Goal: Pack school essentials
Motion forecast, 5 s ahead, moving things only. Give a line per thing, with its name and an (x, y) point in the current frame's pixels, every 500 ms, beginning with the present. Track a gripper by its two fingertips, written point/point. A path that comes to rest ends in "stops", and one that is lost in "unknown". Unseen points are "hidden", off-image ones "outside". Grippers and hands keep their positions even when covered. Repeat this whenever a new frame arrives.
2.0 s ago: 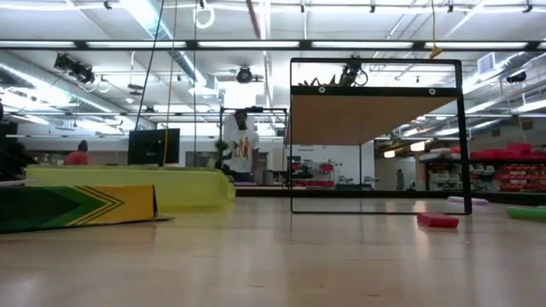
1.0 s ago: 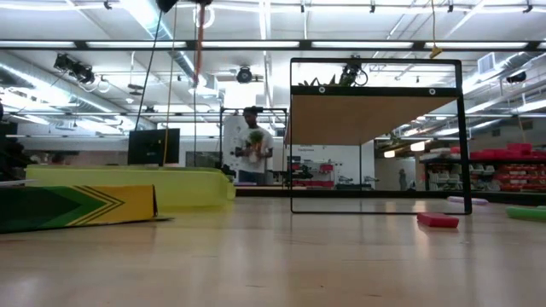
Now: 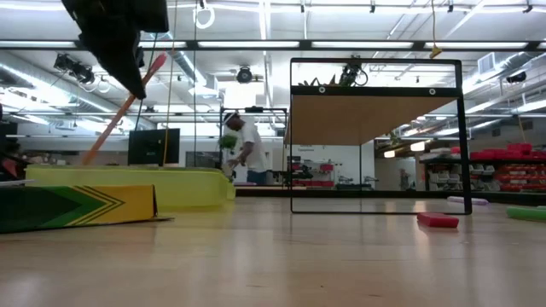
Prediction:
orange pencil: (122, 113) (119, 142) hidden hidden hidden hidden hidden hidden hidden hidden hidden
robot's left gripper: (141, 98)/(141, 97) (140, 134)/(140, 133) (137, 153)/(136, 151) (138, 150)/(134, 144) (155, 146)/(149, 141) (173, 101)/(164, 93) (186, 91)/(176, 83) (175, 80)/(164, 68) (172, 63)/(160, 47) (172, 27)/(157, 3) (163, 4)/outside
robot's right gripper: outside outside outside (391, 9)/(391, 19) outside outside outside outside (315, 9)/(287, 19) (367, 79)/(324, 79) (471, 146)/(382, 133)

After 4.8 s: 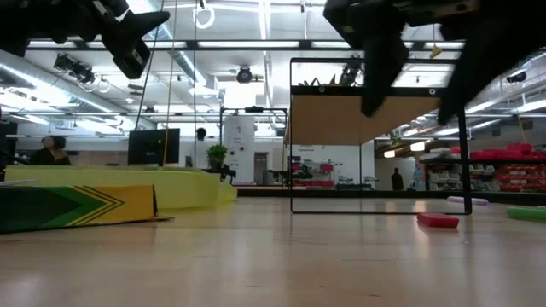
green-handled scissors: (536, 213) (536, 213) (536, 213) (536, 213) (537, 214) (538, 214) (541, 211) (538, 147) (520, 30) (398, 11) (301, 8)
robot's left gripper: (166, 14)/outside (160, 4)/outside (160, 9)/outside (161, 10)/outside (161, 10)/outside (161, 8)/outside (162, 1)/outside outside outside (174, 4)/outside outside
robot's right gripper: (439, 119)/(370, 113) (539, 114)/(457, 121) outside/(541, 130) outside outside outside outside outside outside/(442, 3) outside outside

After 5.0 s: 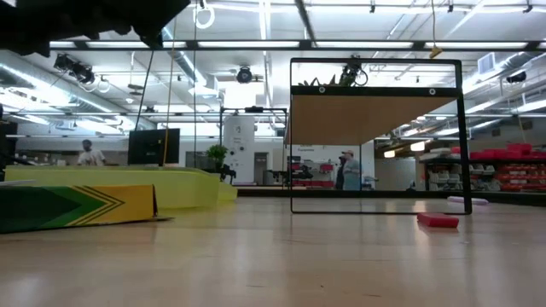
green-handled scissors: (301, 8) (272, 6) (259, 6) (260, 7) (260, 7) (260, 8) (256, 8) (253, 8) (248, 8) (213, 36) (177, 77)
robot's left gripper: outside (239, 5)/outside (251, 5)/outside outside outside outside outside outside outside (238, 37)/(236, 31) (197, 98)/(194, 92)

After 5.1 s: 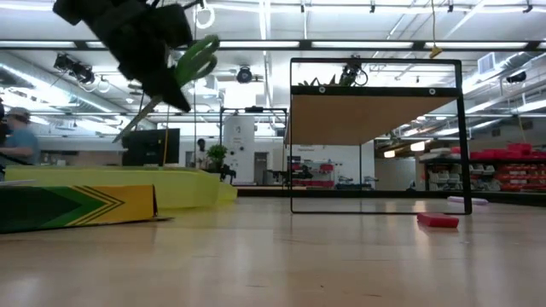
green-handled scissors: (170, 86) (148, 124) (131, 138) (147, 198) stops
robot's left gripper: (187, 110)/(184, 104) (150, 155)/(143, 153) (127, 168)/(114, 168) (131, 166)/(107, 170) (117, 169)/(93, 172) (120, 162)/(102, 165) (138, 135)/(123, 135) (148, 100)/(135, 96) (143, 102)/(131, 98) stops
robot's right gripper: outside outside outside outside outside outside/(381, 2) (396, 13)/(376, 25) (393, 36)/(366, 48) (407, 65)/(376, 76) (418, 135)/(431, 139) (440, 180)/(463, 179)

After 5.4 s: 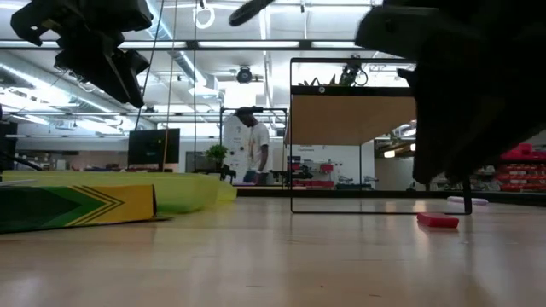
red eraser: (438, 220) (438, 220) (439, 220) (440, 210) (445, 159) (375, 79) (278, 20) (218, 17) (197, 7) (188, 1) (193, 0)
robot's left gripper: (140, 105)/(127, 101) (127, 114)/(112, 111) (124, 116)/(109, 113) (123, 116)/(109, 114) (133, 106)/(114, 104) (110, 80)/(72, 74) (150, 34)/(120, 35) (169, 7)/(147, 27) (187, 2)/(168, 26) outside/(177, 2) outside
robot's right gripper: (422, 179)/(452, 179) (420, 195)/(453, 194) (417, 217)/(450, 216) (435, 231)/(458, 229) (468, 202)/(480, 200) (368, 52)/(377, 61) (266, 23)/(276, 34) (217, 10)/(228, 23) outside/(208, 13) outside/(192, 1) outside

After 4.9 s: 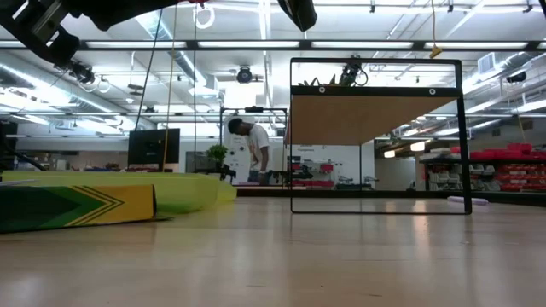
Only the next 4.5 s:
red eraser: (193, 0) (192, 0) (188, 13) (181, 57) (177, 120) (175, 161) (177, 170) (182, 169) hidden hidden
robot's left gripper: outside outside outside (186, 81)/(184, 83) (180, 144)/(178, 145) (164, 163)/(163, 163) (170, 170)/(170, 170) (176, 170)/(176, 169) (176, 191)/(177, 191) (183, 173)/(180, 172)

